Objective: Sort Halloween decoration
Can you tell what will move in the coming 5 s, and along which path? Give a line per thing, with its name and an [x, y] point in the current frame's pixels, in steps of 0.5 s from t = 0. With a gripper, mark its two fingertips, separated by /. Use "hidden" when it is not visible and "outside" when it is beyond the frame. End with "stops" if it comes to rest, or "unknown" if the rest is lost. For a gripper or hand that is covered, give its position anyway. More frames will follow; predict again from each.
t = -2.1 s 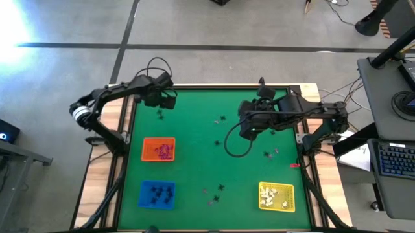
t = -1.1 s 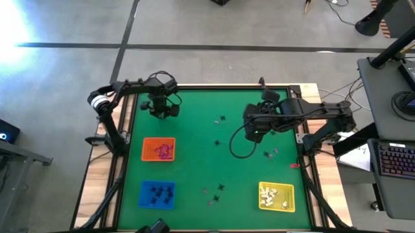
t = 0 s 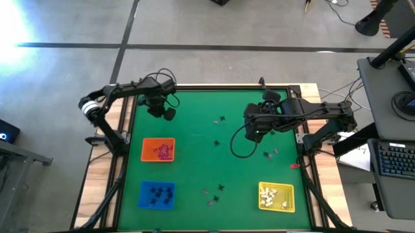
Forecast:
robot's left gripper: [157, 117]/[157, 117] [160, 127]/[160, 127] [153, 153]/[153, 153] [156, 170]/[156, 170] [153, 186]/[153, 186] [153, 190]/[153, 191] [152, 180]/[151, 183] [155, 160]/[154, 163] [152, 145]/[153, 148] [152, 140]/[153, 143] [152, 139]/[153, 142]
robot's right gripper: [251, 115]/[252, 112] [251, 115]/[252, 112] [248, 114]/[251, 112] [243, 115]/[245, 114] [237, 123]/[240, 121] [237, 125]/[239, 123] [237, 125]/[239, 123] [237, 123]/[239, 122] [250, 113]/[253, 112] [255, 113]/[257, 111] [257, 112]/[261, 109]

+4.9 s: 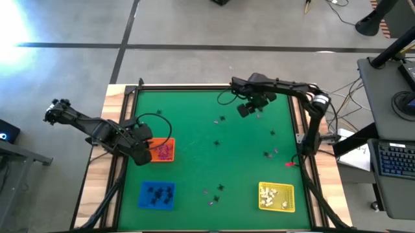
robot's left gripper: [152, 139]/[153, 142] [152, 139]/[153, 141] [152, 138]/[153, 140] [152, 138]/[153, 140] [152, 138]/[153, 140] [146, 138]/[147, 140] [144, 136]/[144, 138] [144, 136]/[144, 137] [144, 133]/[145, 135] [142, 133]/[143, 134] [148, 136]/[149, 141]
robot's right gripper: [255, 110]/[260, 108] [258, 117]/[262, 114] [255, 116]/[260, 113] [257, 119]/[261, 117] [259, 117]/[259, 117] [252, 115]/[252, 115] [226, 126]/[226, 126] [202, 129]/[202, 129] [179, 137]/[179, 137] [160, 140]/[160, 140] [156, 138]/[156, 138]

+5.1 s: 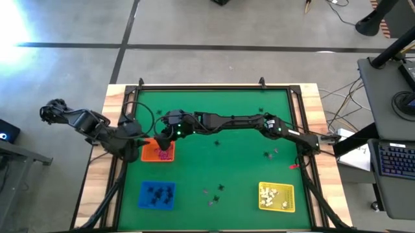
robot's left gripper: [149, 138]/[150, 142] [150, 134]/[151, 138] [152, 132]/[153, 136] [153, 135]/[153, 135] [151, 135]/[151, 135] [151, 143]/[151, 143] [155, 148]/[155, 148] [156, 151]/[156, 151] [156, 149]/[157, 151] [159, 139]/[160, 141] [157, 134]/[159, 136]
robot's right gripper: [155, 138]/[155, 138] [155, 140]/[155, 139] [155, 139]/[155, 139] [154, 139]/[154, 139] [155, 140]/[156, 139] [180, 145]/[183, 142] [201, 143]/[203, 141] [211, 140]/[212, 138] [217, 133]/[218, 130] [226, 121]/[227, 118] [254, 103]/[257, 100]

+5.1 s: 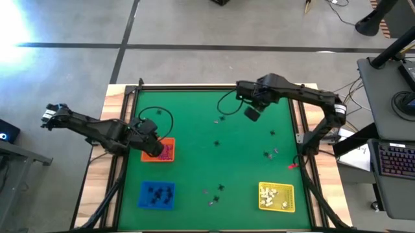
robot's right gripper: [259, 103]/[262, 99] [258, 104]/[263, 102] [256, 108]/[262, 107] [257, 109]/[263, 107] [260, 111]/[261, 110] [261, 106]/[261, 106] [260, 111]/[264, 110] [259, 115]/[265, 113] [260, 118]/[265, 117] [262, 120]/[262, 119] [262, 111]/[262, 111]

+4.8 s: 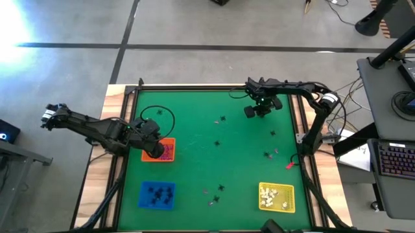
black toy spider: [262, 115] hidden hidden hidden [205, 131] [195, 140] [189, 145] [183, 149] [190, 186] [193, 195] [193, 195]
robot's left gripper: [161, 135]/[162, 136] [161, 134]/[162, 136] [161, 134]/[162, 135] [164, 143]/[165, 144] [177, 151]/[177, 152] [181, 150]/[181, 152] [182, 152]/[181, 153] [179, 156]/[179, 158] [177, 156]/[176, 159] [170, 154]/[169, 159] [168, 161]/[167, 165]
robot's right gripper: [261, 115]/[261, 115] [261, 108]/[261, 108] [249, 112]/[249, 112] [225, 121]/[225, 121] [206, 132]/[207, 132] [197, 143]/[197, 143] [184, 149]/[184, 149] [182, 149]/[182, 149] [187, 153]/[187, 153] [195, 164]/[197, 161] [196, 172]/[198, 168]

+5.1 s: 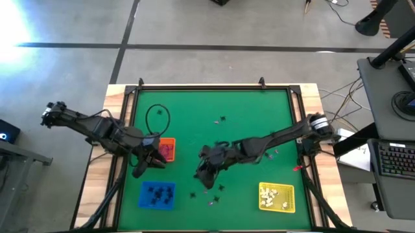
robot's left gripper: [167, 164]/[165, 168] [165, 167]/[164, 171] [166, 168]/[164, 172] [176, 174]/[176, 178] [187, 187]/[186, 192] [191, 193]/[191, 198] [193, 194]/[193, 199] [195, 194]/[194, 200] [197, 194]/[197, 200] [196, 194]/[196, 195] [191, 193]/[191, 193]
robot's right gripper: [195, 176]/[196, 172] [186, 194]/[187, 190] [193, 194]/[194, 190] [216, 185]/[217, 180] [217, 165]/[220, 160] [219, 163]/[222, 158] [223, 168]/[225, 163] [223, 170]/[226, 165] [224, 172]/[227, 167] stops

